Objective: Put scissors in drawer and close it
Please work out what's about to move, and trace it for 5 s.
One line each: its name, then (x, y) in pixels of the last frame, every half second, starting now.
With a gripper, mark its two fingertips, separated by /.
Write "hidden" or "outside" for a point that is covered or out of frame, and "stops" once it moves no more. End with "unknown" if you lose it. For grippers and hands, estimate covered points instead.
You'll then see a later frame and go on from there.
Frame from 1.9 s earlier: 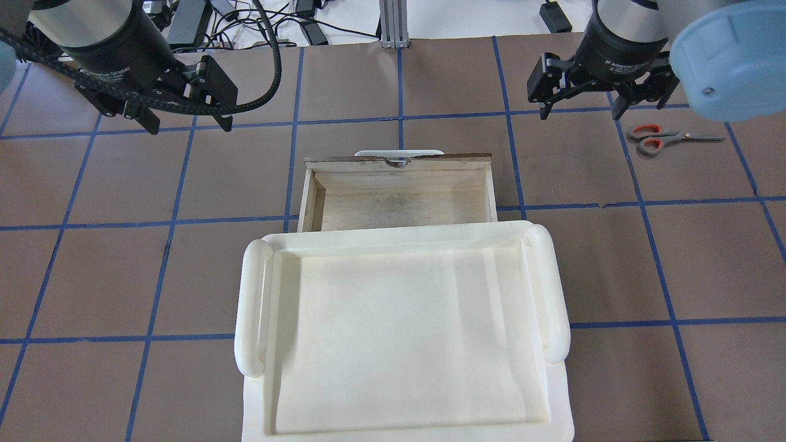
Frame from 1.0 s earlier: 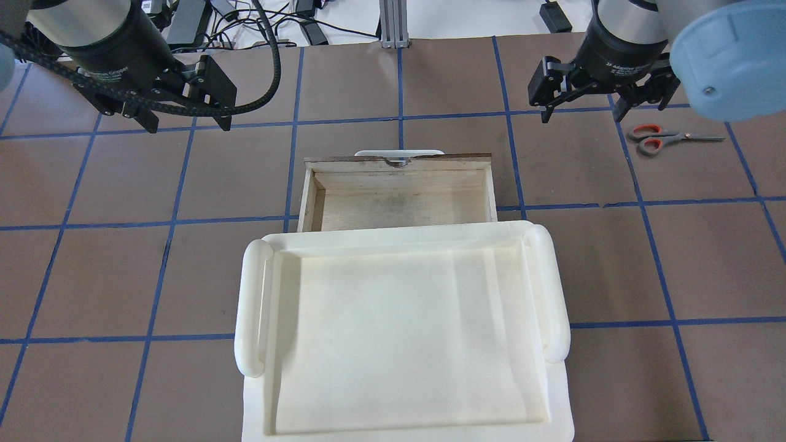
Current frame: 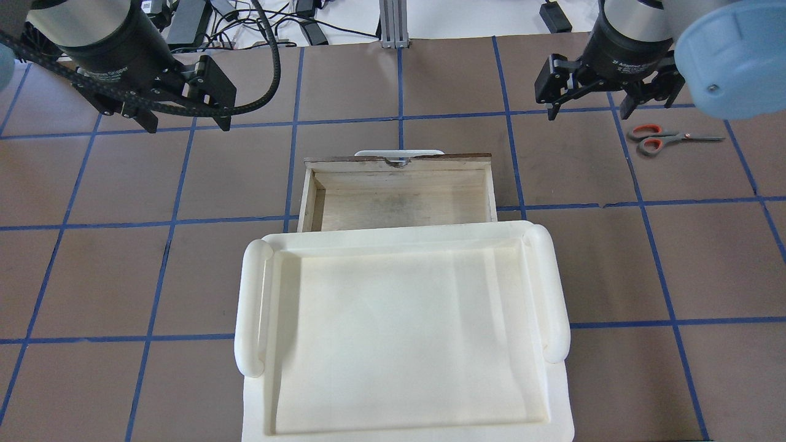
robot's right gripper: (554, 114)/(620, 113) (555, 114)/(621, 112) (583, 111)/(647, 100) (628, 113)/(685, 91) (683, 131)/(721, 99) (705, 145)/(709, 105) (706, 150)/(698, 112) (704, 151)/(692, 115) (700, 146)/(687, 112) (689, 151)/(676, 117) (682, 154)/(668, 122)

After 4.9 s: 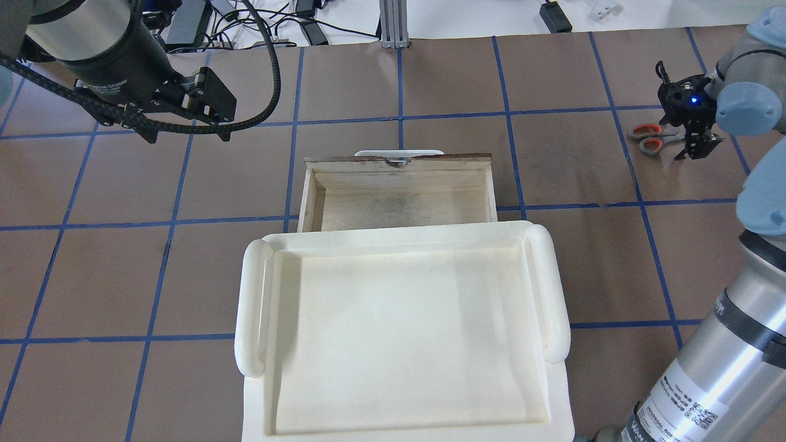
orange-handled scissors: (669, 139) (670, 139) (674, 135) (673, 127) (646, 117) (553, 129) (465, 151) (401, 190) (394, 207) (391, 211) (388, 215)
robot's right gripper: (682, 154)/(668, 122) (680, 142)/(673, 129) (683, 137)/(676, 126) (683, 129)/(677, 117) (648, 110)/(643, 96) (545, 128)/(543, 114) (450, 168)/(451, 152) (402, 199)/(404, 184) (398, 215)/(401, 201) (397, 220)/(400, 207) (394, 216)/(400, 187)

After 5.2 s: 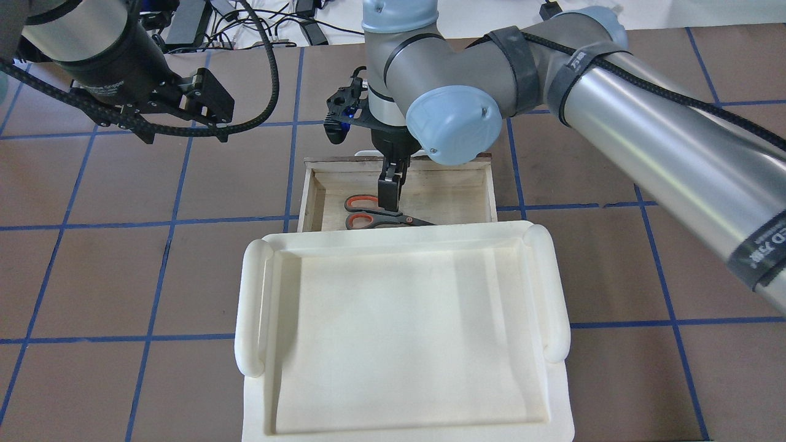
robot's left gripper: (157, 138)/(224, 136) (162, 133)/(229, 130) (213, 97)/(274, 97) (282, 69)/(334, 71) (322, 96)/(366, 100) (343, 123)/(384, 128) (347, 139)/(388, 143) (347, 145)/(388, 150) (345, 149)/(387, 153) (341, 151)/(384, 155) (337, 153)/(382, 157)
robot's right gripper: (394, 208)/(405, 170) (429, 141)/(468, 108) (522, 99)/(577, 81) (561, 89)/(625, 75) (564, 91)/(630, 79) (565, 92)/(631, 80) (565, 91)/(632, 82) (568, 94)/(636, 85) (572, 98)/(640, 90) (573, 104)/(644, 103) (573, 110)/(644, 112)

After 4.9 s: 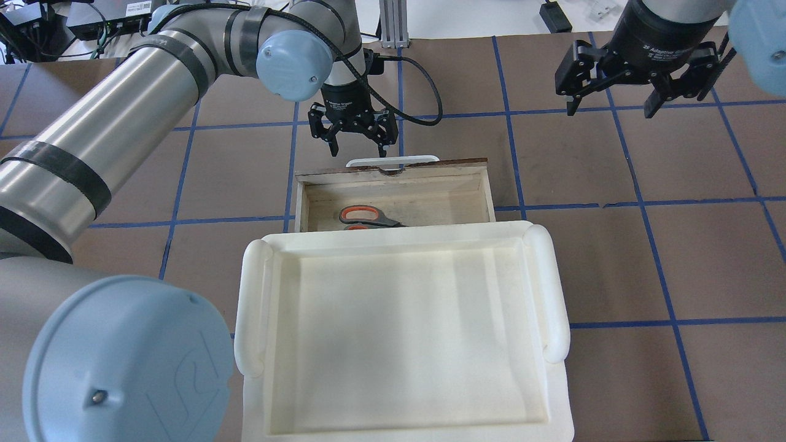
wooden drawer with white handle: (394, 207) (392, 214) (391, 220) (391, 225) (391, 228) (391, 228) (391, 228) (391, 228) (391, 229) (392, 235) (392, 240)
robot's left gripper: (338, 153)/(382, 156) (332, 160)/(377, 163) (322, 169)/(368, 172) (317, 173)/(364, 176) (320, 168)/(369, 164) (334, 170)/(382, 159) (346, 176)/(394, 165) (354, 182)/(403, 172) (362, 190)/(412, 181) (362, 197)/(412, 188) (358, 207)/(409, 199)

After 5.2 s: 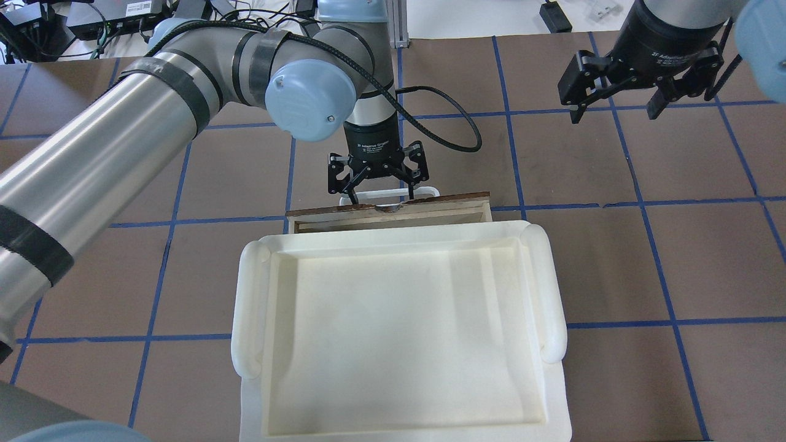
wooden drawer with white handle: (392, 242) (392, 250) (392, 258) (393, 269) hidden hidden hidden hidden hidden hidden hidden
robot's left gripper: (357, 210)/(408, 203) (354, 219)/(406, 211) (351, 228)/(403, 221) (346, 239)/(399, 232) (342, 249)/(396, 243) (341, 256)/(396, 250) (338, 255)/(394, 250) (298, 199)/(357, 198) (183, 132)/(251, 126) (143, 116)/(213, 109) (147, 128)/(217, 123)

